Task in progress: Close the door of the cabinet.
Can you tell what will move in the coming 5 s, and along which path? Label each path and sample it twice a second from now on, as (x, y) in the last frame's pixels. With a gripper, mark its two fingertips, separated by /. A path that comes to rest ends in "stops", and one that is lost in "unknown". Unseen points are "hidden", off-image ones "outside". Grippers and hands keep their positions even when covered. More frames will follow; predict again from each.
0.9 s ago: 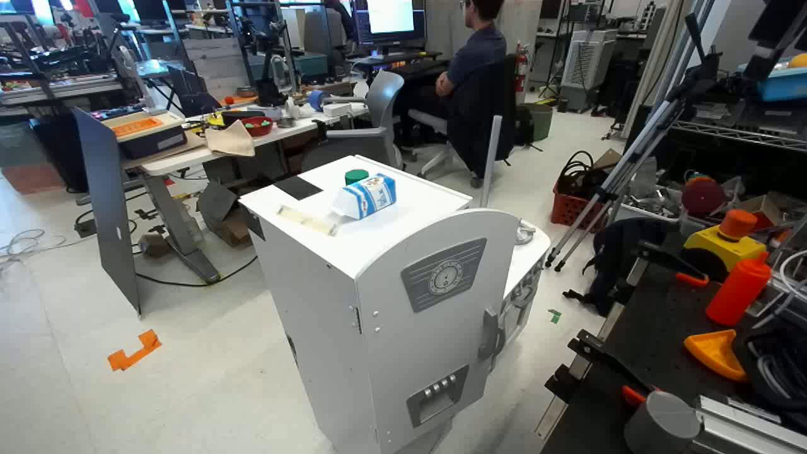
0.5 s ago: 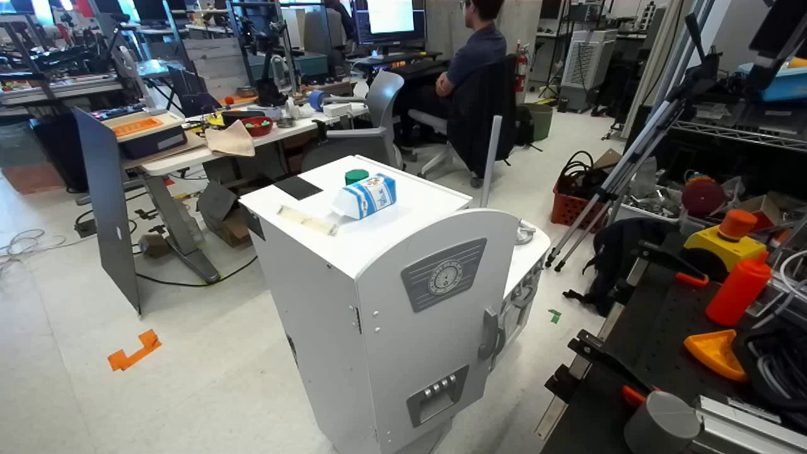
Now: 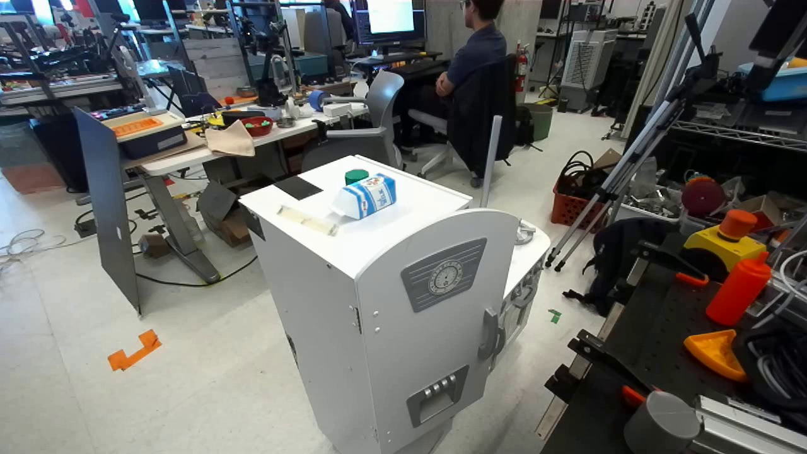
white toy fridge door: (435, 327) (435, 327) (435, 327) (435, 327) (435, 327) (435, 327) (435, 327) (433, 326) (425, 321) (415, 314) (417, 314)
black robot gripper: (753, 101)/(802, 83) (753, 101)/(802, 83) (750, 103)/(800, 84) (747, 105)/(797, 86) (744, 107)/(794, 87) (712, 138)/(760, 115) (659, 179)/(706, 151) (579, 224)/(627, 190) (511, 227)/(557, 196) (475, 230)/(519, 201) (491, 213)/(535, 181)

